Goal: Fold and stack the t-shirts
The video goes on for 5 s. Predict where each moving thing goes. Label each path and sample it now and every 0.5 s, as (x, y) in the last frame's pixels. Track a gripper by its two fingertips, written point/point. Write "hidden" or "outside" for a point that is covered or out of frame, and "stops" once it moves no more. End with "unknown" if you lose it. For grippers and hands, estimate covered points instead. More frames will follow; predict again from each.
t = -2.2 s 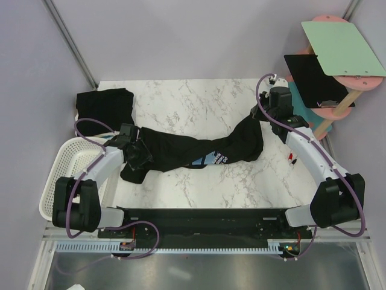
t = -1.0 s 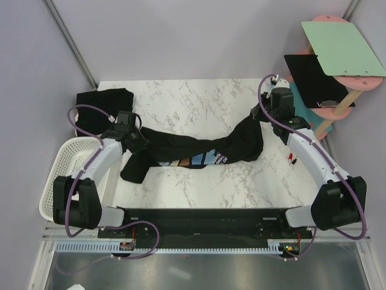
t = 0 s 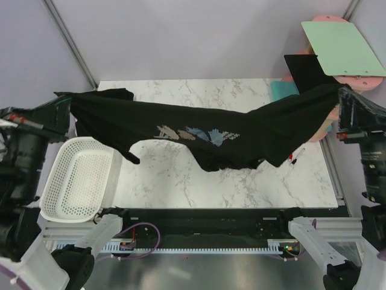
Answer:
black t-shirt with brushstroke print: (208, 127) (204, 141) (196, 153) (191, 156) (192, 154) (192, 158) (191, 162) stops
robot's left gripper: (67, 91)/(67, 91) (74, 95)/(74, 95) (130, 111)/(130, 111) (135, 100)/(135, 100) (131, 111)/(131, 111) (131, 121)/(131, 121) (132, 129)/(132, 129) (125, 147)/(141, 137) (122, 140)/(138, 129) stops
robot's right gripper: (345, 84)/(345, 84) (345, 66)/(345, 66) (248, 76)/(248, 76) (241, 72)/(241, 72) (242, 83)/(242, 83) (250, 103)/(250, 103) (248, 140)/(248, 140) (241, 160)/(253, 162) (235, 142)/(248, 143) (232, 139)/(238, 140) (234, 136)/(234, 136)

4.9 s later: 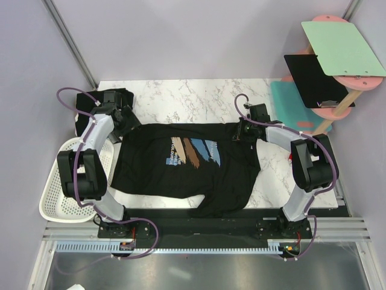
robot's left gripper: (122, 140)/(138, 129) (122, 142)/(138, 130) (122, 142)/(138, 131) (121, 142)/(138, 130) (121, 142)/(138, 130) (122, 142)/(138, 131) (122, 143)/(138, 132) (122, 143)/(138, 132) (122, 145)/(138, 134) (123, 145)/(139, 134) (144, 131)/(153, 127)
robot's right gripper: (234, 139)/(234, 139) (224, 140)/(224, 140) (216, 160)/(226, 160) (228, 147)/(228, 147) (231, 153)/(231, 153) (237, 164)/(237, 164) (232, 151)/(232, 151) (229, 156)/(229, 156) (231, 168)/(231, 168) (231, 166)/(231, 166) (232, 143)/(232, 143)

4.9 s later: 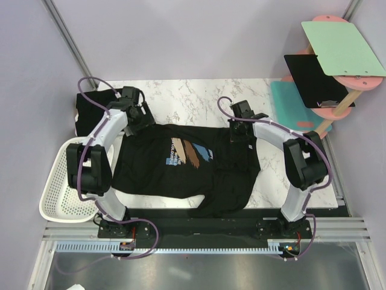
black t-shirt with brushstroke print: (190, 164) (198, 158) (206, 151) (210, 147) (210, 147) (210, 147) (210, 147) (210, 147) (210, 149) stops
robot's left gripper: (137, 134)/(152, 126) (152, 130)/(152, 130) (155, 127)/(155, 127) (146, 131)/(154, 127) (147, 136)/(155, 132) (151, 133)/(157, 130) (152, 126)/(152, 126) (147, 113)/(147, 113) (143, 135)/(143, 135) (133, 143)/(149, 139) (150, 120)/(150, 120)
robot's right gripper: (232, 142)/(232, 142) (233, 133)/(233, 133) (250, 120)/(250, 120) (250, 117)/(250, 117) (249, 117)/(249, 117) (248, 117)/(248, 117) (248, 117)/(248, 117) (247, 117)/(247, 117) (247, 117)/(247, 117) (246, 117)/(246, 117) (247, 120)/(247, 120)

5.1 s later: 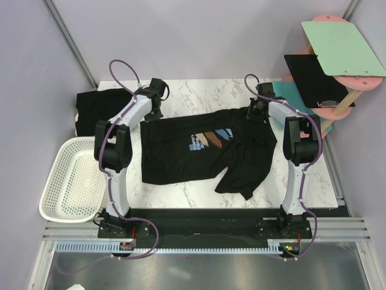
black t-shirt with brushstroke print: (210, 150) (210, 150) (208, 142) (207, 140) (207, 140) (207, 140) (207, 140) (208, 140) (208, 140) (209, 139) (206, 137)
robot's left gripper: (152, 122)/(152, 122) (154, 128)/(154, 128) (150, 116)/(150, 116) (145, 111)/(145, 111) (137, 156)/(152, 149) (136, 166)/(152, 156) (137, 164)/(152, 154) (136, 163)/(151, 153) (133, 162)/(145, 155) (138, 162)/(138, 162) (134, 157)/(134, 157)
robot's right gripper: (247, 120)/(247, 120) (247, 121)/(247, 121) (245, 114)/(245, 114) (248, 108)/(248, 108) (248, 147)/(261, 152) (248, 184)/(259, 191) (245, 193)/(254, 201) (249, 193)/(249, 193) (251, 194)/(251, 194) (253, 194)/(253, 194) (259, 174)/(259, 174)

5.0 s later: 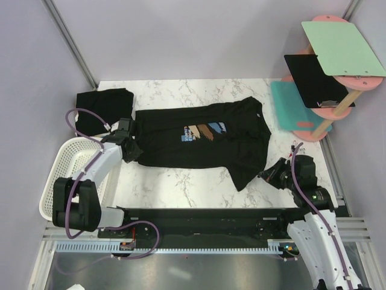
black t-shirt with brushstroke print: (206, 137) (204, 132) (204, 126) (205, 124) stops
robot's left gripper: (134, 157)/(134, 157) (136, 138)/(136, 138) (136, 129)/(136, 129) (137, 129)/(137, 129) (139, 127)/(139, 127) stops
robot's right gripper: (259, 174)/(259, 174) (257, 139)/(257, 139) (247, 113)/(247, 113) (242, 98)/(242, 98) (239, 100)/(239, 100) (236, 96)/(244, 102) (238, 109)/(245, 113) (235, 119)/(240, 122) (234, 118)/(235, 118) (227, 94)/(228, 95) (222, 99)/(234, 106)

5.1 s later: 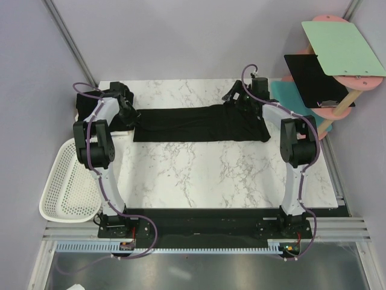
black t-shirt with brushstroke print: (205, 123) (205, 123) (205, 123) (205, 122) (201, 120) (195, 128) (192, 134) (192, 137) (192, 137) (194, 137) (197, 139)
robot's left gripper: (139, 126)/(142, 124) (134, 112)/(139, 108) (155, 120)/(155, 120) (151, 119)/(151, 119) (150, 129)/(150, 129) (159, 153)/(159, 153) (170, 171)/(170, 171) (161, 156)/(161, 156) (158, 148)/(158, 148) (157, 153)/(157, 153) (156, 153)/(156, 153)
robot's right gripper: (224, 98)/(236, 105) (242, 101)/(244, 102) (241, 126)/(241, 126) (240, 128)/(240, 128) (240, 117)/(240, 117) (229, 107)/(229, 107) (213, 108)/(213, 108) (216, 102)/(216, 102) (199, 160)/(199, 160) (190, 167)/(190, 167) (210, 172)/(210, 172)

